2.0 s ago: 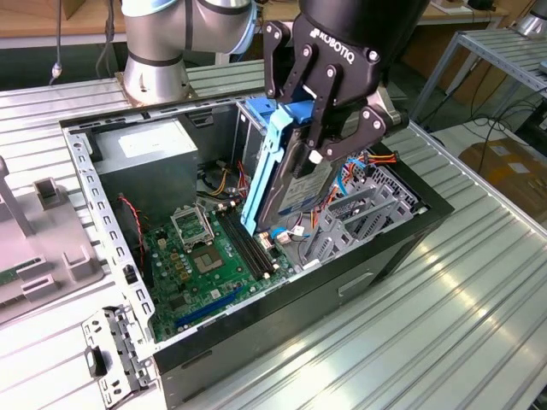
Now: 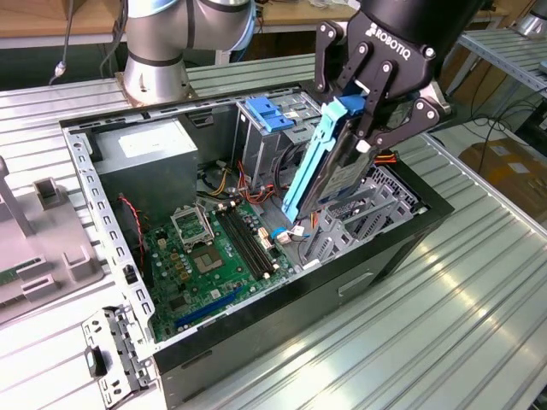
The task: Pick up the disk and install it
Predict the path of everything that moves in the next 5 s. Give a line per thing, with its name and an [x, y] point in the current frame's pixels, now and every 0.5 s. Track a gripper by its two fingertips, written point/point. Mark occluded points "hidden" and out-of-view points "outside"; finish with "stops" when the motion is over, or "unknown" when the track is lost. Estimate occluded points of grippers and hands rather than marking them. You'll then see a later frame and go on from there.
hard drive in blue caddy: [342, 156] [348, 157] [355, 158] [361, 158] [368, 159] [374, 158] [381, 157] [388, 156] [393, 155] [398, 153] [403, 152]
gripper: [327, 143]/[345, 161] [335, 141]/[353, 159] [341, 140]/[359, 158] [349, 143]/[367, 161] [355, 146]/[373, 165] [364, 146]/[381, 165] [371, 145]/[389, 163] [379, 143]/[396, 161] [384, 141]/[402, 159] [389, 140]/[407, 157] [393, 138]/[411, 156]

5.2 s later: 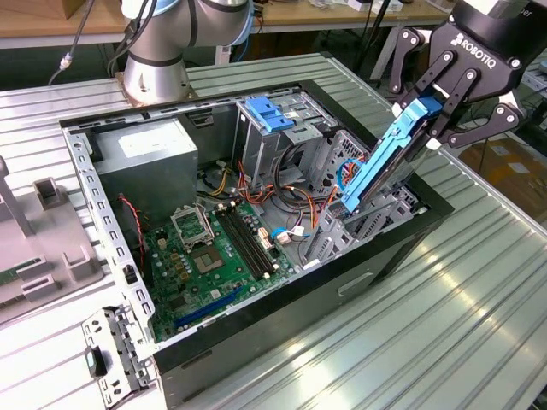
gripper: [395, 138]/[412, 155] [398, 137]/[415, 154] [402, 135]/[420, 152] [405, 135]/[423, 151] [405, 135]/[422, 152] [404, 136]/[421, 153] [402, 139]/[419, 155] [400, 141]/[417, 157] [396, 141]/[413, 158] [393, 142]/[410, 159] [392, 144]/[408, 161]

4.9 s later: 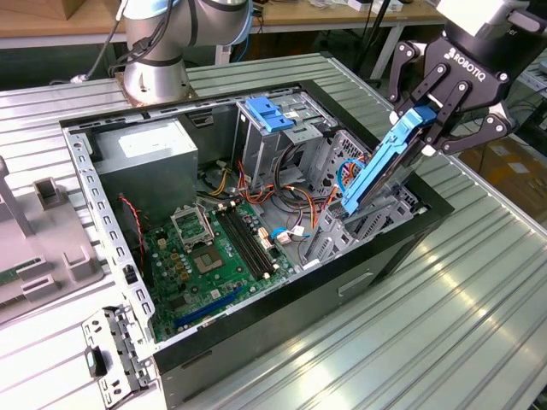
hard drive in blue caddy: [401, 156] [397, 159] [392, 162] [391, 162] [389, 163] [387, 164] [385, 165] stops
gripper: [392, 144]/[409, 160] [387, 149]/[403, 166] [384, 149]/[400, 165] [383, 151]/[398, 167] [381, 150]/[396, 166] [378, 152]/[393, 168] [376, 155]/[392, 171] stops

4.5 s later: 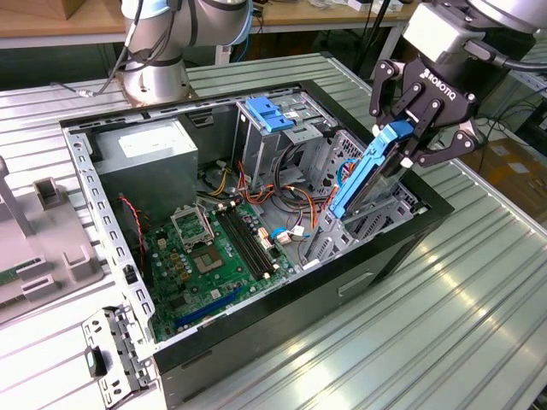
hard drive in blue caddy: [384, 166] [382, 167] [381, 169] [380, 171] [379, 172] [378, 173] [377, 174] [376, 176] [374, 178] [372, 180] [372, 182]
gripper: [377, 154]/[391, 171] [376, 155]/[390, 171] [374, 158]/[389, 174] [373, 160]/[388, 176] [372, 161]/[387, 177] [372, 162]/[386, 178] [371, 163]/[385, 179] [370, 165]/[384, 181] [369, 167]/[383, 183] [367, 170]/[381, 186] [367, 171]/[380, 187]

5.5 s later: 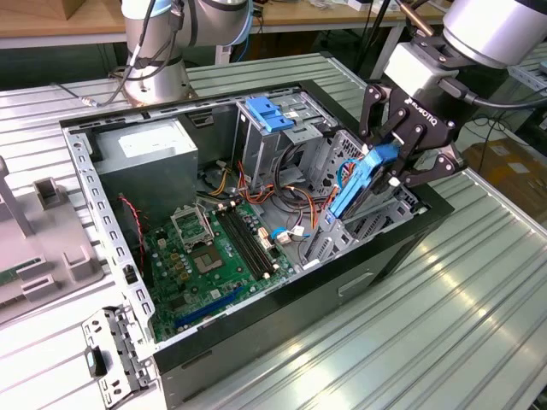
hard drive in blue caddy: [371, 183] [360, 196] [353, 203] [347, 212] [340, 225] stops
gripper: [366, 171]/[380, 187] [365, 169]/[382, 189] [365, 169]/[382, 189] [367, 165]/[384, 185] [366, 160]/[383, 181] [369, 165]/[375, 173] [375, 167]/[376, 168] [380, 166]/[381, 166] [383, 165]/[383, 165] stops

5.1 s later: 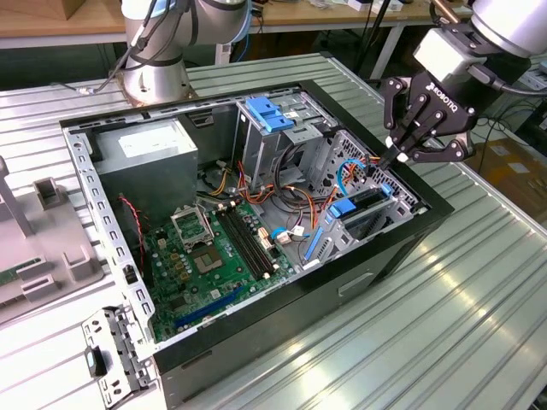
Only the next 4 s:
gripper: [387, 163]/[387, 164] [388, 163]/[388, 163] [388, 163]/[389, 163] [389, 163]/[390, 163] [391, 162]/[391, 163] [392, 163]/[392, 163] [395, 162]/[395, 162] stops

